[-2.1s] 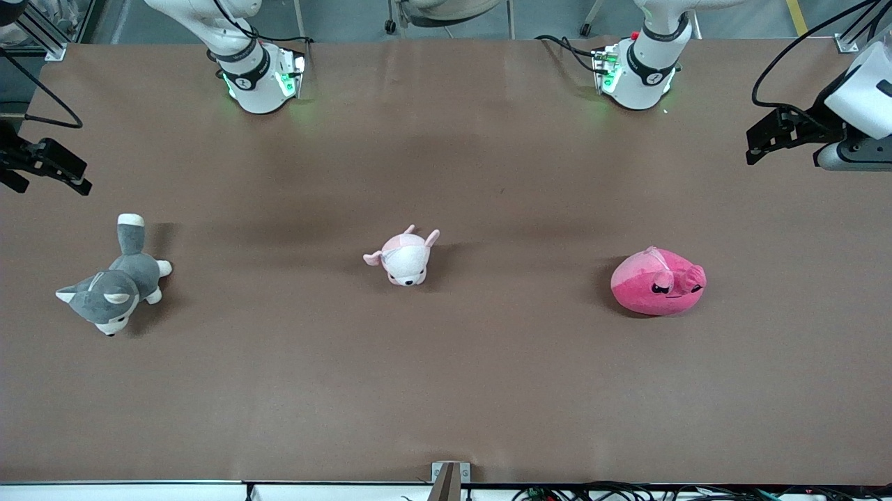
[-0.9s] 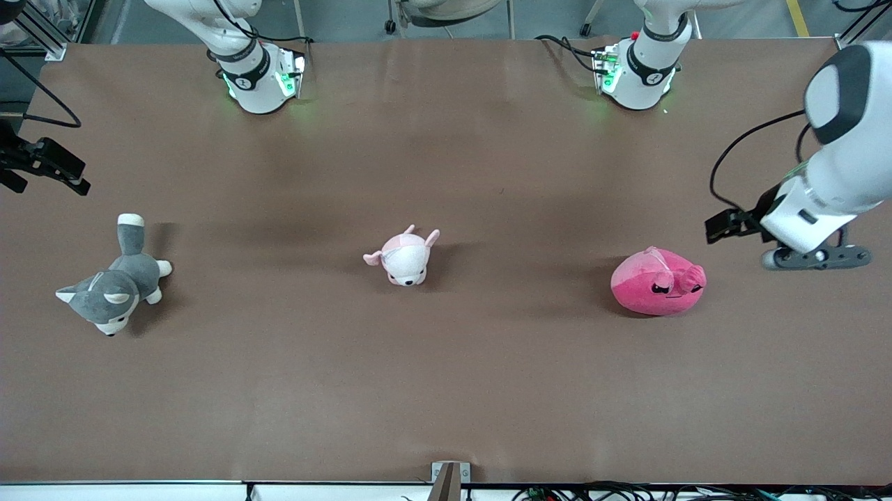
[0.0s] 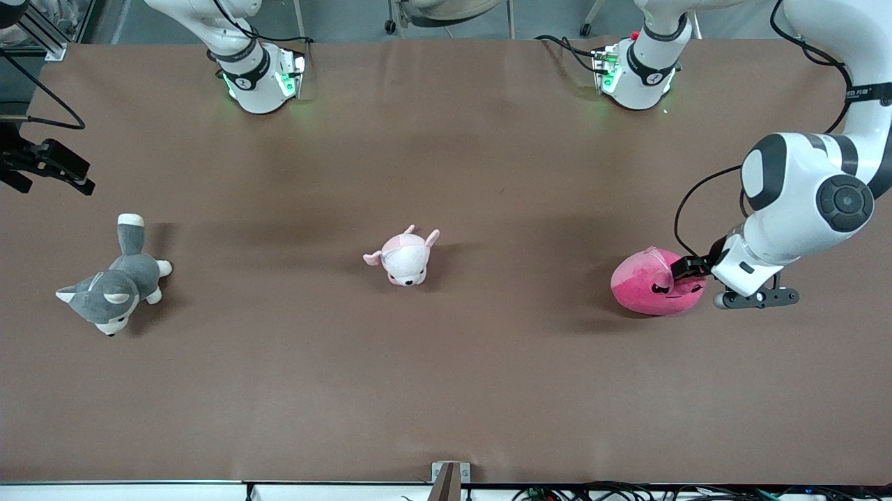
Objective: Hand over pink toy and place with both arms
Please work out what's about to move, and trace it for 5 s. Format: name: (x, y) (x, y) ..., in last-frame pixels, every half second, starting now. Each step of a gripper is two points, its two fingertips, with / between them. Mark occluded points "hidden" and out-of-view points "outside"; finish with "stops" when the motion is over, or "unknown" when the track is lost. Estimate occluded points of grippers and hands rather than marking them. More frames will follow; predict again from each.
bright pink round plush toy: (658, 281) (658, 281) (653, 280) (627, 270) (556, 253) (457, 206) (381, 199) (364, 195) (362, 192) stops
robot's left gripper: (677, 278)/(714, 275) (682, 282)/(707, 279) (693, 284)/(697, 284) (660, 264)/(665, 264) (555, 222)/(560, 221) (464, 184)/(469, 183) (391, 175)/(395, 174) (367, 169)/(371, 168) (363, 167)/(367, 166) stops
robot's right gripper: (31, 188)/(89, 190) (35, 183)/(93, 185) (46, 180)/(105, 180) (83, 182)/(133, 178) (154, 186)/(185, 178) (227, 178)/(253, 169) (265, 188)/(287, 177) (288, 184)/(310, 174) (297, 190)/(321, 181) (308, 185)/(333, 176) (313, 180)/(337, 171)

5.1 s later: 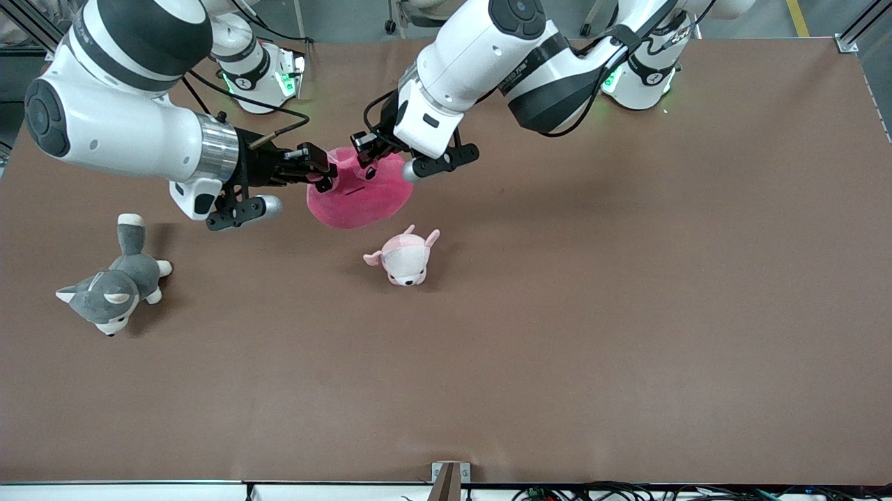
bright pink round plush toy: (360, 188) (361, 187) (325, 209) (288, 230) (258, 250) (257, 261) (261, 264) (262, 265) (258, 269) stops
robot's left gripper: (360, 164)/(364, 163) (359, 164)/(365, 163) (353, 172)/(383, 164) (474, 215)/(523, 208) (626, 253)/(680, 248) (687, 245)/(748, 245) (725, 219)/(789, 220) (716, 183)/(777, 183) (710, 152)/(769, 151) (715, 154)/(775, 154) (723, 153)/(785, 153)
robot's right gripper: (317, 178)/(336, 171) (325, 173)/(329, 172) (322, 173)/(326, 171) (267, 199)/(271, 199) (222, 237)/(225, 237) (228, 251)/(231, 252) (228, 257)/(230, 257) (233, 260)/(235, 261) (211, 269)/(225, 273) (131, 266)/(164, 267) (49, 230)/(102, 231)

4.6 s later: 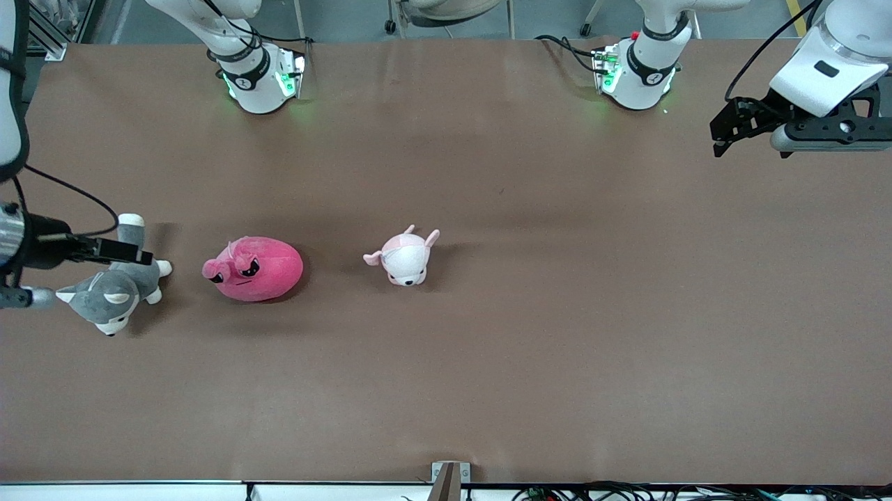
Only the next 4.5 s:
robot's left gripper: (718, 154)/(778, 154) (724, 153)/(786, 153) (727, 153)/(790, 154) (728, 153)/(790, 154) (737, 154)/(799, 154) (736, 155)/(799, 154) (737, 155)/(800, 154) (737, 155)/(800, 154) (737, 154)/(800, 153) (730, 147)/(790, 147)
robot's right gripper: (109, 258)/(147, 258) (25, 218)/(82, 220) (6, 186)/(66, 190) (24, 172)/(82, 176) stops

